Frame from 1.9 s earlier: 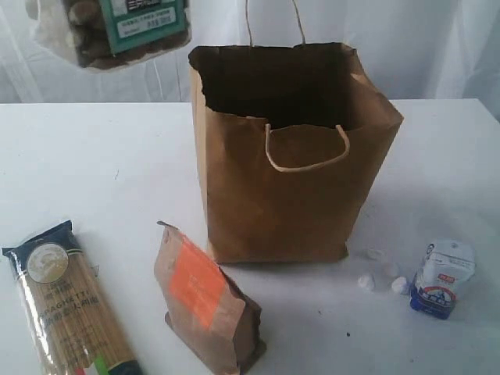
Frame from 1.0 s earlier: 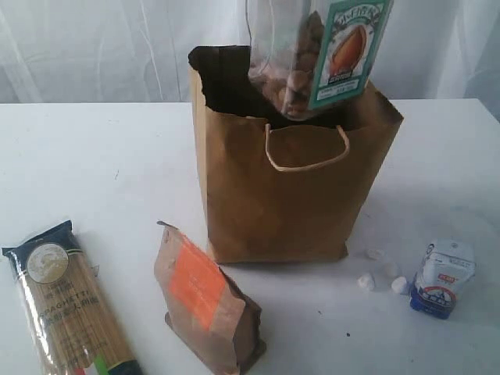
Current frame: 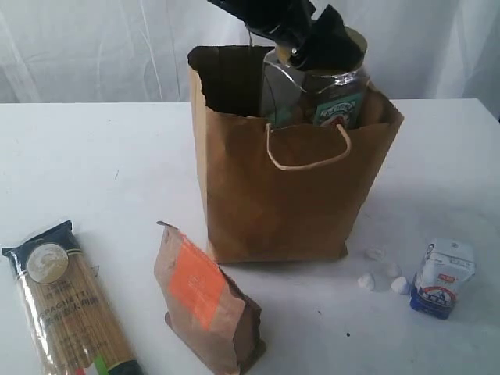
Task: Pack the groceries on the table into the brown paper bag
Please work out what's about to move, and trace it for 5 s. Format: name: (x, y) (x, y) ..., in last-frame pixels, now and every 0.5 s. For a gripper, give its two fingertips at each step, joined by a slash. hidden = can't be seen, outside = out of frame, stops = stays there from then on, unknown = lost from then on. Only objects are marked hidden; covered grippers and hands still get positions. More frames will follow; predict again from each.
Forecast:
clear nut jar with gold lid: (313, 97) (295, 91) (301, 91) (306, 91) (304, 90) (290, 90) (271, 89) (247, 89) stops

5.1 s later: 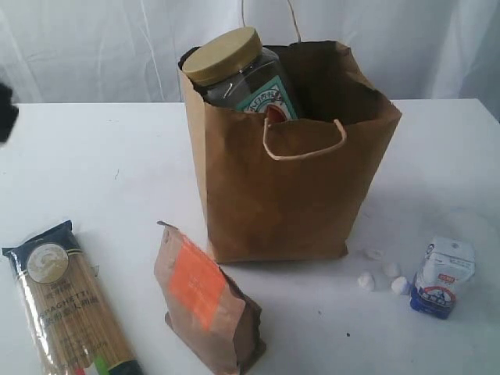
robot's left gripper: outside (68, 166)/(71, 167) (54, 155)/(57, 157) (60, 188)/(63, 190) outside outside (1, 277)/(3, 280) stops

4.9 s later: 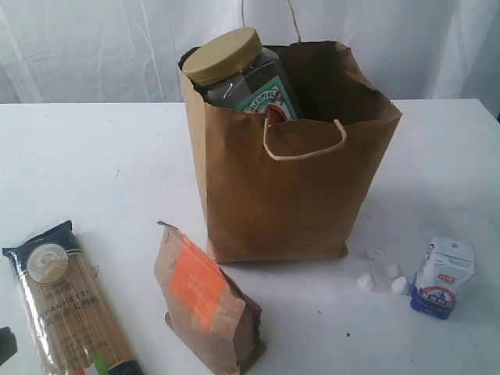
brown pouch with orange label: (207, 302) (207, 302) (207, 302) (207, 302) (207, 302) (207, 302) (207, 302) (202, 304) (196, 307) (161, 271) (118, 177)
robot's right gripper: outside outside outside (442, 245)/(444, 244) (325, 240)/(362, 215) (233, 252)/(280, 210) (183, 303)/(226, 249) (181, 321)/(219, 272) (198, 294)/(200, 292) (158, 284)/(160, 282) (72, 154)/(74, 152)

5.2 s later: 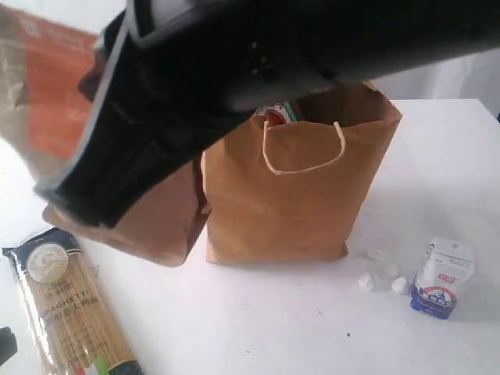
clear nut jar with gold lid: (246, 91) hidden (246, 91) (246, 91) (246, 92) (242, 96) (236, 102) (235, 102) (235, 102) (232, 100) (229, 99)
brown pouch with orange label: (100, 139) (245, 55) (366, 27) (350, 31) (329, 47) (325, 71) (326, 91) (328, 96) (329, 101) (345, 117) hidden
robot's right gripper: (110, 80)/(111, 78) outside outside outside outside (317, 2)/(319, 1) (318, 32)/(319, 31) (315, 41)/(316, 40) (308, 45)/(320, 40) (297, 52)/(330, 38) (304, 26)/(340, 12)

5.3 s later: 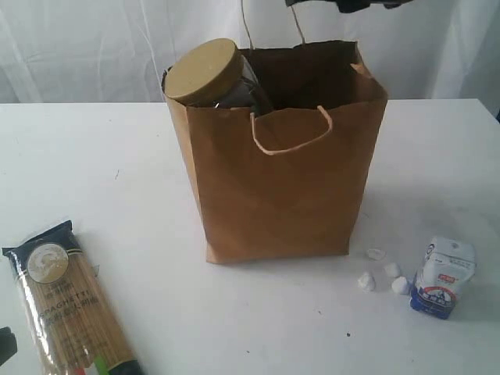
small blue and white carton: (442, 278) (442, 278) (442, 278) (442, 278) (442, 278) (442, 278) (442, 278) (430, 277) (451, 257) (466, 96) (410, 28)
robot's right gripper: outside outside outside outside (441, 232)/outside (430, 237)/outside (412, 261)/(481, 268) (412, 260)/(456, 264) (431, 247)/(476, 251) outside (340, 21)/(387, 4)

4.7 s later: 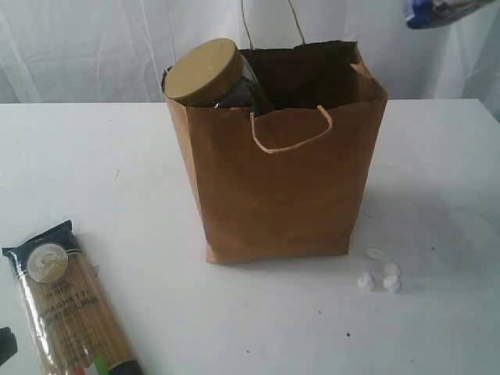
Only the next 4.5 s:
small blue and white carton: (445, 5) (386, 44) (327, 83) hidden (323, 98) stops
robot's right gripper: outside (320, 71)/(360, 52) (307, 67)/(345, 46) (313, 96)/(349, 75) (303, 82)/(352, 54) (302, 65)/(353, 38) outside outside outside (424, 176)/(424, 176)

